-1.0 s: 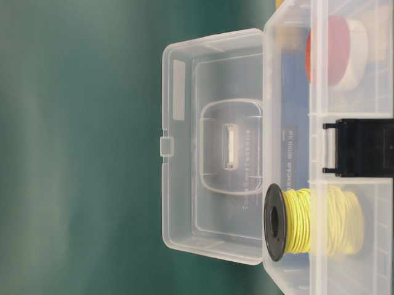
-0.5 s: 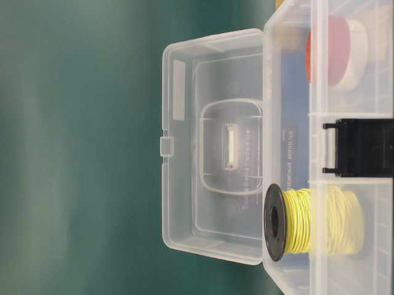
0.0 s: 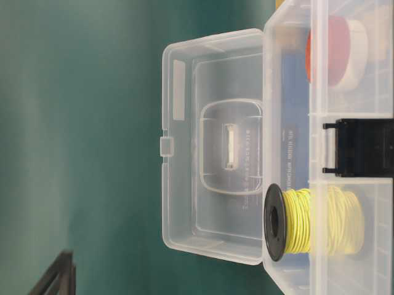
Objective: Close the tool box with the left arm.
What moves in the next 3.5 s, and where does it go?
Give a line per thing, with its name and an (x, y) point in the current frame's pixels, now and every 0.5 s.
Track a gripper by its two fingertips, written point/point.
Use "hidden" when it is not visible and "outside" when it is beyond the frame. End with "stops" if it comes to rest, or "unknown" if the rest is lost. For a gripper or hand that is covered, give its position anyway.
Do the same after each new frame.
translucent plastic tool box lid: (214, 146) (214, 146) (214, 146) (212, 146) (199, 147) (196, 147) (225, 147) (262, 146)
black robot gripper: (70, 252)/(74, 265) (129, 184)/(124, 203) (157, 177)/(157, 188) (173, 174)/(177, 177) (143, 181)/(146, 186) (146, 204)/(149, 210) (145, 238)/(148, 245) (107, 261)/(111, 269)

